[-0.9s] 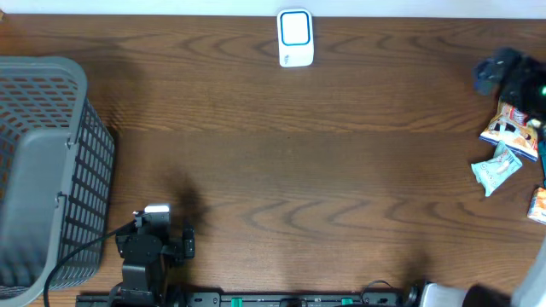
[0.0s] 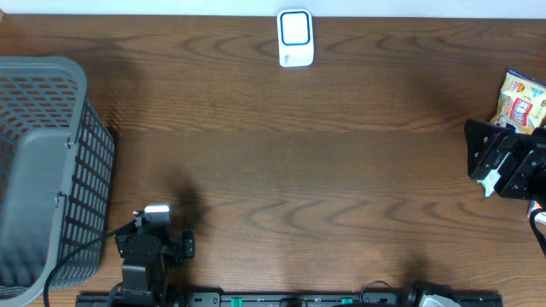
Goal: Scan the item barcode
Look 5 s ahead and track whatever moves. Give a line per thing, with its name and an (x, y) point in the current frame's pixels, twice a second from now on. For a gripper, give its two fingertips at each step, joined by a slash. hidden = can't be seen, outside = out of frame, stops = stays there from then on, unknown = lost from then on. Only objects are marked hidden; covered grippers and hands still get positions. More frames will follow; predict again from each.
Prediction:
robot's right gripper: (470, 125)/(532, 134) (458, 140)/(524, 135) (421, 161)/(480, 148) (397, 175)/(453, 155) (391, 173)/(443, 158) (388, 171)/(436, 162) (387, 176)/(432, 172) stops

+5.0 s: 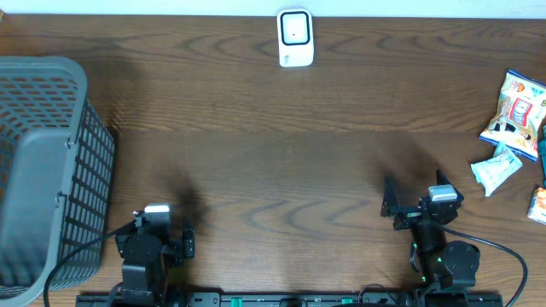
robot's left gripper: (138, 220)/(183, 219) (140, 190)/(186, 189) (139, 178)/(186, 176) (131, 177)/(177, 173) stops

